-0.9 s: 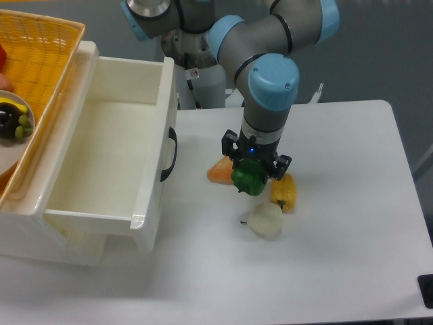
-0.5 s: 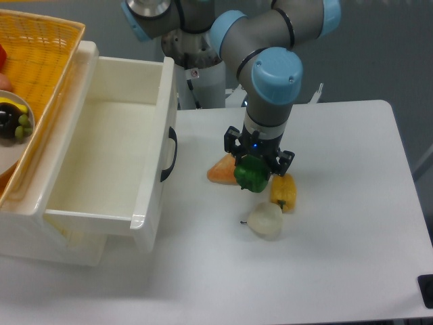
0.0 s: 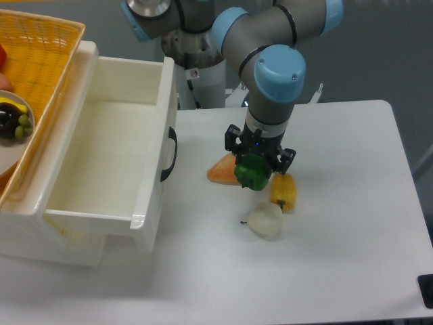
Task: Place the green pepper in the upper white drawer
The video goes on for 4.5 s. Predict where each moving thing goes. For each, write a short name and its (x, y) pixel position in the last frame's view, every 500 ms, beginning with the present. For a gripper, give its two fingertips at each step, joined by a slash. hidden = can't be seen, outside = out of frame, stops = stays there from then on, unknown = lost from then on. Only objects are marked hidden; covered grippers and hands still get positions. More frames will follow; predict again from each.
green pepper: (253, 171) (251, 172) (240, 158) (219, 135) (187, 112) (163, 100) (149, 104) (136, 110) (130, 127) (131, 182)
gripper: (264, 173)/(244, 164) (261, 174)/(241, 167) (253, 160)/(229, 155) (232, 133)/(206, 130) (194, 105)/(168, 100) (176, 100)/(150, 94) (163, 104)/(136, 97) (149, 112)/(120, 103) (144, 118)/(113, 107) (151, 118)/(107, 102)

